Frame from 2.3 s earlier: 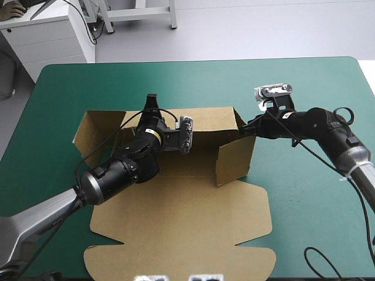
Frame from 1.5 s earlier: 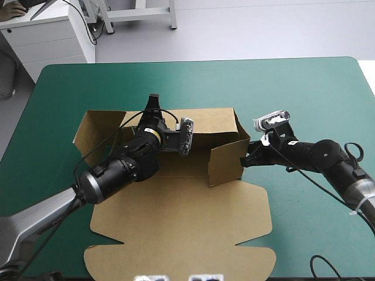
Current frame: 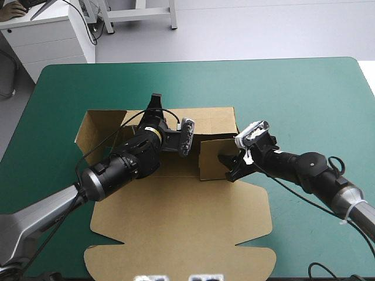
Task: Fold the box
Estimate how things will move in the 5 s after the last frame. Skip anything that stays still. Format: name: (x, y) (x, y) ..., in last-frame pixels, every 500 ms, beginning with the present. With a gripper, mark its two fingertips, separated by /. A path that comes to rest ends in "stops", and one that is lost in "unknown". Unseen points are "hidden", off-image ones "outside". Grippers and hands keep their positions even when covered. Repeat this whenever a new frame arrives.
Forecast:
brown cardboard box: (178, 192) (180, 195) (183, 198) (185, 201) (186, 201) (187, 201) (198, 198) (213, 191) (216, 184) (215, 179) (216, 178)
left gripper: (165, 121)/(162, 151) (170, 132)/(168, 163) (175, 143)/(173, 174) (177, 152)/(176, 184) (167, 139)/(169, 171) (128, 111)/(135, 138) (82, 103)/(91, 123) (71, 107)/(82, 121) (70, 107)/(82, 119) (74, 108)/(86, 119) (76, 114)/(88, 125)
right gripper: (219, 157)/(227, 177) (221, 153)/(225, 174) (223, 149)/(222, 172) (225, 146)/(220, 170) (225, 146)/(219, 170) (225, 146)/(220, 171) (238, 141)/(233, 161) (254, 131)/(246, 141) (251, 123)/(241, 125) (250, 112)/(238, 113) (253, 112)/(242, 112)

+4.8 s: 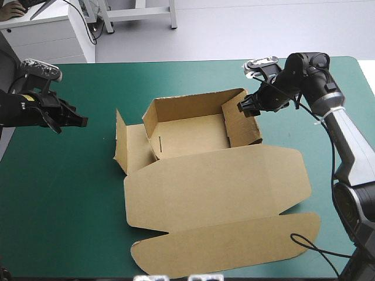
brown cardboard box: (214, 178) (218, 179) (223, 180) (231, 159) (238, 139) (232, 141) (233, 141) (232, 140) (232, 138) (224, 131) (210, 126)
left gripper: (76, 110)/(87, 122) (77, 119)/(89, 130) (78, 127)/(91, 137) (81, 125)/(90, 132) (91, 121)/(96, 124) (131, 116)/(131, 119) (144, 105)/(144, 109) (161, 97)/(161, 101) (164, 96)/(164, 100) (164, 92)/(163, 97) (164, 87)/(159, 94)
right gripper: (253, 109)/(242, 111) (253, 115)/(242, 114) (254, 121)/(241, 118) (274, 103)/(262, 102) (293, 85)/(281, 87) (290, 84)/(278, 86) (289, 85)/(277, 87) (274, 88)/(262, 90) (273, 86)/(261, 88) (268, 84)/(256, 85) (254, 83)/(240, 84)

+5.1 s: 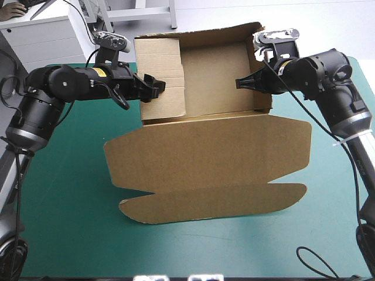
brown cardboard box: (207, 125) (207, 129) (209, 147) (206, 187) (203, 189) (203, 189) (203, 189) (203, 189) (203, 189) (203, 189) (213, 184)
left gripper: (164, 85)/(158, 94) (149, 89)/(164, 92) (151, 97)/(169, 100) (149, 121)/(162, 126) (145, 125)/(156, 130) (146, 119)/(160, 127) (118, 103)/(134, 116) (91, 96)/(108, 118) (77, 135)/(91, 164) (77, 201)/(90, 229) (72, 223)/(86, 251)
right gripper: (250, 83)/(237, 84) (249, 84)/(236, 86) (251, 95)/(236, 97) (246, 127)/(235, 124) (243, 131)/(234, 126) (249, 125)/(233, 129) (266, 105)/(250, 111) (282, 97)/(266, 109) (287, 106)/(269, 121) (269, 113)/(252, 122) (261, 114)/(246, 117)

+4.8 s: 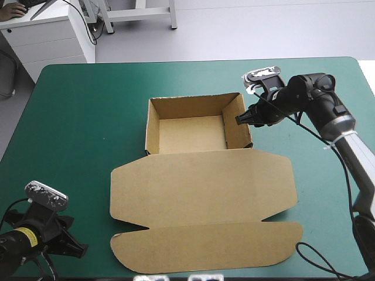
brown cardboard box: (203, 189) (227, 177) (252, 165) (290, 152) (312, 152) (312, 157) stops
left gripper: (72, 221)/(86, 251) (73, 224)/(86, 253) (73, 228)/(87, 255) (74, 230)/(88, 256) (74, 230)/(88, 256) (74, 230)/(88, 256) (75, 229)/(89, 256) (79, 227)/(91, 255) (84, 224)/(95, 253) (89, 230)/(100, 257) (93, 232)/(104, 258)
right gripper: (253, 116)/(238, 121) (272, 111)/(256, 113) (290, 106)/(275, 106) (331, 101)/(316, 98) (365, 110)/(349, 103) (373, 113)/(355, 110) (354, 96)/(338, 91) (325, 105)/(312, 107) (294, 154)/(284, 176) (301, 203)/(291, 235) (301, 220)/(291, 255)

